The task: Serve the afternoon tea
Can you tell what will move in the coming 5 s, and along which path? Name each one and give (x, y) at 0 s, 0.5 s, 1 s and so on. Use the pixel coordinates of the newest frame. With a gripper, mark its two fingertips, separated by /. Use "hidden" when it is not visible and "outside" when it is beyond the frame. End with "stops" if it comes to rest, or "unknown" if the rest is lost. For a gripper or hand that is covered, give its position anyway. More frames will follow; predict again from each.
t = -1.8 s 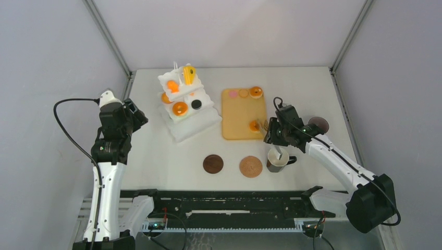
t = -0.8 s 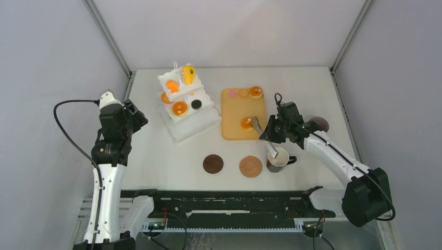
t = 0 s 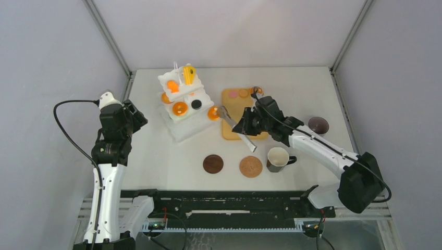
metal tongs: (237, 129) (221, 133) (214, 135) (219, 133) (238, 124) (257, 115) (265, 110) (266, 108) (263, 107) (246, 111) (228, 114)
orange donut: (214, 113) (199, 121) (190, 127) (186, 128) stops
orange donut: (256, 92) (256, 92) (256, 92) (256, 92) (256, 92) (256, 92) (256, 92) (256, 91) (250, 89) (229, 92) hidden
robot's right gripper: (234, 130)/(237, 131) (218, 135)/(220, 135) (209, 138)/(212, 139) (210, 137)/(215, 138) (231, 124)/(236, 126) (259, 111)/(264, 115) (264, 108)/(269, 113) (263, 107)/(266, 110) (266, 107)/(266, 107) (244, 114)/(244, 114) (221, 116)/(221, 116)

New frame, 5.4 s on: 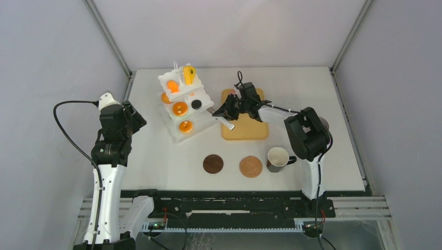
metal tongs: (218, 115) (218, 115) (220, 114) (232, 112) (247, 111) (244, 111) (242, 111) (241, 110) (239, 109) (233, 115) (225, 124)
pink macaron: (233, 93) (233, 93) (233, 93) (233, 93) (233, 93) (233, 93) (233, 93) (233, 94) (233, 94) (224, 101) (214, 109)
robot's right gripper: (214, 116)/(215, 117) (214, 116)/(218, 118) (216, 115)/(220, 117) (227, 113)/(230, 114) (245, 111)/(250, 112) (241, 114)/(247, 114) (238, 112)/(245, 111) (236, 110)/(244, 109) (236, 110)/(242, 109) (240, 109)/(246, 109) (229, 126)/(235, 124)

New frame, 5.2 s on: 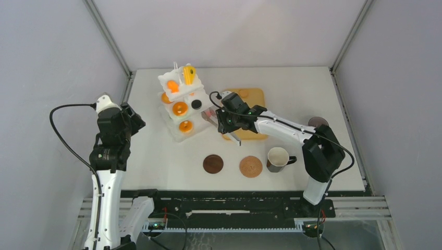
metal tongs: (222, 128) (218, 128) (222, 126) (230, 127) (263, 117) (294, 110) (291, 107) (289, 104) stops
robot's left gripper: (126, 124)/(138, 116) (126, 124)/(139, 116) (126, 124)/(139, 116) (127, 124)/(140, 116) (130, 123)/(142, 115) (133, 122)/(145, 114) (134, 122)/(146, 114) (137, 121)/(150, 114) (160, 124)/(177, 121) (181, 130)/(198, 132) (185, 128)/(202, 130)
robot's right gripper: (221, 129)/(226, 127) (216, 131)/(222, 128) (217, 129)/(224, 127) (229, 130)/(232, 129) (267, 116)/(270, 116) (288, 115)/(291, 116) (287, 111)/(290, 112) (285, 101)/(296, 105) (293, 95)/(305, 101) (301, 138)/(312, 146) (307, 139)/(319, 146)

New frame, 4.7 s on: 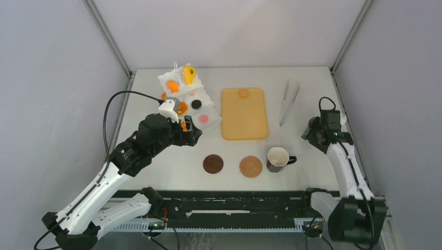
purple mug: (316, 128) (320, 127) (322, 126) (313, 126) (297, 126) (286, 121) (273, 117) (249, 124) (223, 143) (217, 149) (212, 156)
robot's left gripper: (184, 129)/(201, 131) (186, 128)/(204, 131) (187, 128)/(204, 131) (187, 128)/(204, 131) (188, 127)/(205, 131) (187, 127)/(204, 130) (180, 124)/(198, 126) (175, 125)/(193, 126) (172, 125)/(191, 125) stops
robot's right gripper: (306, 138)/(317, 145) (310, 139)/(319, 144) (315, 138)/(317, 140) (307, 139)/(309, 140) (297, 139)/(299, 140) (298, 134)/(300, 134) (278, 126)/(280, 126) (255, 133)/(258, 132) (231, 151)/(233, 150) (218, 163)/(220, 161) (217, 166)/(219, 164)

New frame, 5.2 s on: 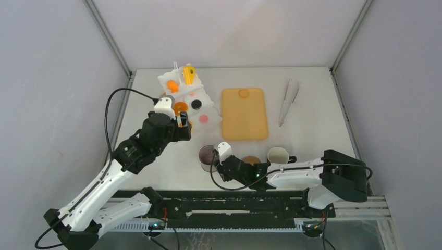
robot's left gripper: (171, 125)/(190, 125) (174, 125)/(193, 126) (178, 125)/(196, 126) stops
robot's right gripper: (217, 169)/(223, 164) (247, 132)/(258, 131) (291, 141)/(299, 148) (286, 142)/(296, 149) (281, 147)/(291, 155) (278, 156)/(289, 164) (270, 167)/(283, 172) (268, 167)/(282, 171) (276, 164)/(291, 170) (272, 172)/(286, 175) (275, 171)/(277, 172)

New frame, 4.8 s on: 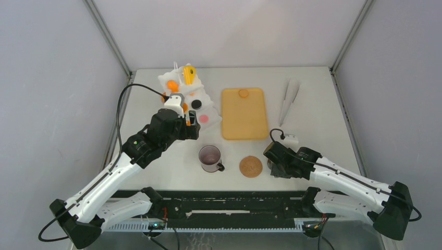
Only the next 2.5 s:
dark mug with white interior: (278, 163) (278, 162) (269, 162) (260, 161) (253, 160) (253, 160)
robot's left gripper: (181, 124)/(199, 126) (181, 124)/(199, 126) (180, 124)/(198, 125) (180, 125)/(198, 126) (179, 125)/(197, 126) (145, 119)/(166, 114)
robot's right gripper: (274, 172)/(279, 172) (275, 171)/(277, 171) (259, 171)/(261, 171) (255, 173)/(257, 173) (250, 159)/(264, 158) (296, 116)/(316, 127)

